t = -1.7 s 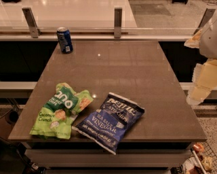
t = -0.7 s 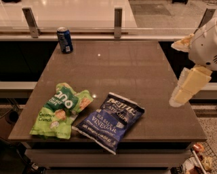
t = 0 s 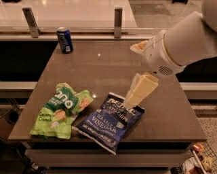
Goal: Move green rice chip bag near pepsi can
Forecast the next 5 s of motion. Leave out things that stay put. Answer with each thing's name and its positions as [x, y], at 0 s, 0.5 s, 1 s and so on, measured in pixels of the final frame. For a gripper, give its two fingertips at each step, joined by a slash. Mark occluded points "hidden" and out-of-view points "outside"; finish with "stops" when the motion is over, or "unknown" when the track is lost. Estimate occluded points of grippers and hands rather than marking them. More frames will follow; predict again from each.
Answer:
robot gripper: [127, 106]/[131, 48] [104, 108]/[110, 52] [95, 107]/[101, 54] [90, 107]/[95, 55] [79, 110]/[86, 59] [66, 117]/[75, 64] [53, 123]/[64, 70] [42, 132]/[54, 78] [40, 138]/[53, 84] [42, 139]/[55, 87] [44, 137]/[58, 89]

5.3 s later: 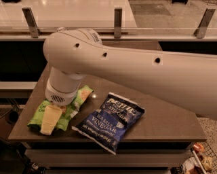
green rice chip bag: [59, 107] [59, 107] [59, 107] [58, 107] [58, 107] [62, 104] [65, 100] [71, 89] [71, 85] [73, 69] [76, 52]
robot gripper: [46, 133]/[56, 98] [47, 130]/[54, 108] [47, 128]/[53, 113] [47, 127]/[52, 115] [47, 126]/[51, 118] [52, 120]/[55, 113] [57, 115]/[59, 108] [63, 102]/[66, 96] [63, 98]/[66, 91] [68, 80]/[70, 74] [74, 63]/[73, 56]

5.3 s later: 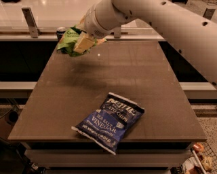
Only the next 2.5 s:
green rice chip bag: [78, 41] [83, 34] [88, 32] [92, 33] stops
robot gripper: [77, 52]/[76, 45] [81, 42]/[80, 36] [86, 40]/[84, 34] [89, 41]/[88, 34] stops

